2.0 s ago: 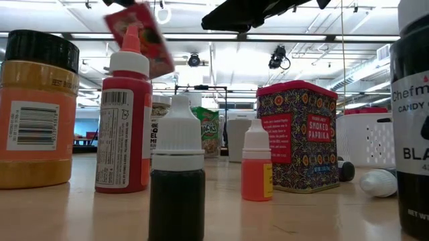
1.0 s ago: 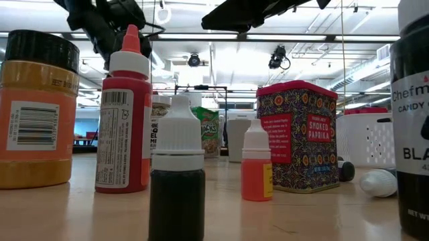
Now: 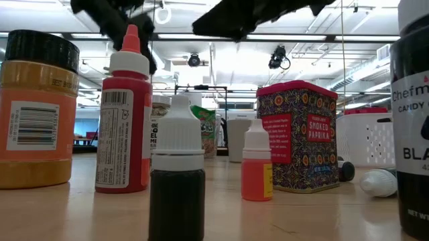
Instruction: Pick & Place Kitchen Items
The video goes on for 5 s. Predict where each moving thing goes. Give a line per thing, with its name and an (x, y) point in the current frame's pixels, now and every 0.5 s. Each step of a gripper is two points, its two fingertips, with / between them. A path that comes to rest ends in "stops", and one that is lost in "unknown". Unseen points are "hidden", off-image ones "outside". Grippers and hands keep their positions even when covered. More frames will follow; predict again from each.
white-labelled seasoning jar: (160, 128) (160, 128) (160, 128) (160, 128) (162, 131) (162, 143) (161, 149) stops
robot's left gripper: (156, 70)/(158, 67) (159, 19)/(159, 17) (164, 18)/(164, 16) (164, 17)/(164, 15) (165, 17)/(164, 15) (164, 18)/(164, 17) (159, 29)/(158, 27) (154, 21)/(153, 20) (157, 26)/(157, 25) stops
robot's right gripper: (193, 29)/(194, 35) (160, 57)/(166, 69) (147, 71)/(160, 86) (149, 81)/(162, 95) (148, 95)/(162, 106) (142, 88)/(155, 95) (138, 98)/(149, 102) (184, 62)/(188, 66) (282, 37)/(276, 54) (308, 100)/(302, 105) (305, 112)/(304, 118)

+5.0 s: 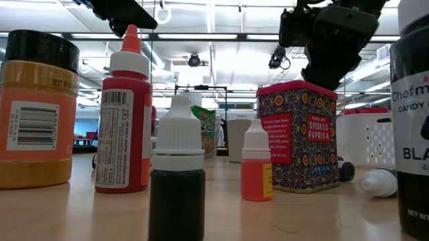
green spice bottle: hidden hidden (270, 87) (255, 105) hidden hidden hidden hidden hidden hidden hidden
robot's left gripper: (157, 26)/(157, 25) (157, 26)/(157, 25) (157, 26)/(157, 25) (157, 26)/(157, 25) (156, 27)/(156, 27) (157, 27)/(156, 27) (157, 27)/(156, 27) (157, 27)/(157, 27) (154, 27)/(154, 26) (164, 30)/(162, 21) (187, 56)/(189, 45)
robot's right gripper: (305, 112)/(304, 118) (293, 101)/(291, 109) (267, 67)/(270, 74) (248, 80)/(257, 83) (256, 111)/(261, 110) (263, 117)/(267, 117) (264, 126)/(268, 125) (264, 112)/(269, 112) (244, 41)/(243, 55) outside/(244, 1) (278, 6)/(264, 18)

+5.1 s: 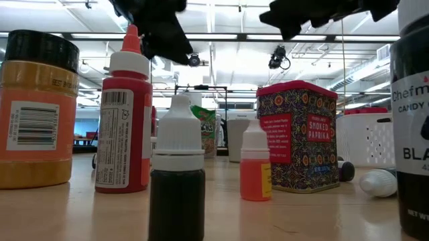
green cereal package: (199, 132) (199, 132) (197, 131) (195, 131) (190, 132) (186, 133) hidden hidden hidden hidden hidden
robot's left gripper: (189, 66)/(192, 56) (179, 112)/(183, 107) (167, 135)/(179, 129) (156, 139)/(169, 135) (155, 139)/(166, 137) (154, 140)/(172, 133) (148, 127)/(162, 124) (168, 96)/(183, 90) (157, 104)/(177, 100) (155, 140)/(177, 134) (146, 148)/(165, 144)
robot's right gripper: (272, 9)/(262, 19) (277, 1)/(267, 11) stops

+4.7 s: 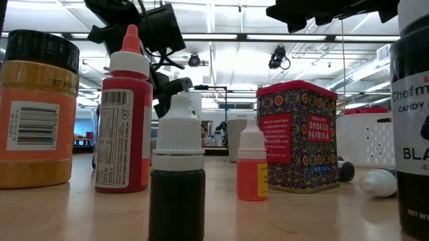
white-labelled seasoning jar: (161, 149) (161, 149) hidden (167, 143) (200, 137) (229, 133) (246, 133) (249, 133) (249, 133) (247, 130) (243, 126)
robot's left gripper: (150, 144)/(171, 139) (145, 148)/(159, 145) (149, 146)/(154, 147) (139, 169)/(143, 172) (157, 135)/(165, 130) (215, 69)/(218, 62) (208, 74)/(210, 71) (182, 24)/(183, 20) (183, 35)/(184, 33) stops
robot's right gripper: (277, 5)/(267, 13) (277, 5)/(267, 12) (277, 5)/(267, 12) (277, 4)/(267, 11) outside/(265, 7) (257, 29)/(260, 34) (252, 43)/(255, 48) (244, 58)/(244, 66) (240, 103)/(245, 110) (242, 114)/(246, 117) (233, 80)/(238, 88)

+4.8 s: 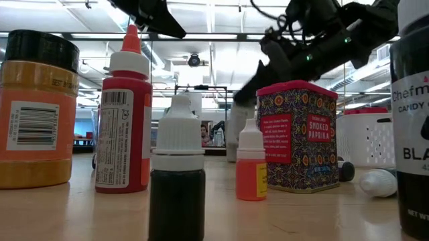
robot's left gripper: (184, 36)/(186, 35) (183, 37)/(186, 36) (183, 38)/(185, 36) (183, 37)/(186, 35) (184, 37)/(186, 35) (186, 46)/(188, 44) (184, 40)/(186, 37) (182, 36)/(183, 32) (185, 25)/(187, 23) (184, 26)/(186, 24) (181, 26)/(184, 25)
robot's right gripper: (234, 98)/(239, 103) (244, 49)/(253, 59) (267, 97)/(279, 99) (264, 119)/(278, 119) (258, 115)/(274, 115) (230, 54)/(237, 63) (235, 17)/(228, 31) outside outside/(237, 19) (314, 57)/(266, 90) (332, 88)/(274, 109)

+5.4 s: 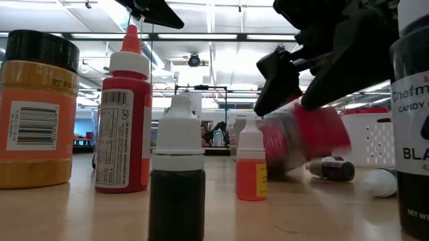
smoked paprika tin: (299, 139) (299, 148) (297, 154) (294, 155) (294, 155) (294, 155) (288, 152) (282, 148) (280, 147) (281, 133) (268, 83)
robot's left gripper: (181, 26)/(184, 25) (181, 27)/(183, 26) (181, 28)/(183, 28) (181, 28)/(183, 28) (180, 31)/(181, 30) (178, 33)/(180, 33) stops
robot's right gripper: (309, 106)/(262, 113) (288, 95)/(254, 107) (273, 109)/(280, 134) (255, 121)/(264, 129) (258, 88)/(269, 110) (267, 86)/(283, 116) (277, 132)/(300, 150) (271, 147)/(292, 163) (308, 160)/(316, 169) (297, 155)/(303, 161) (255, 66)/(260, 78)

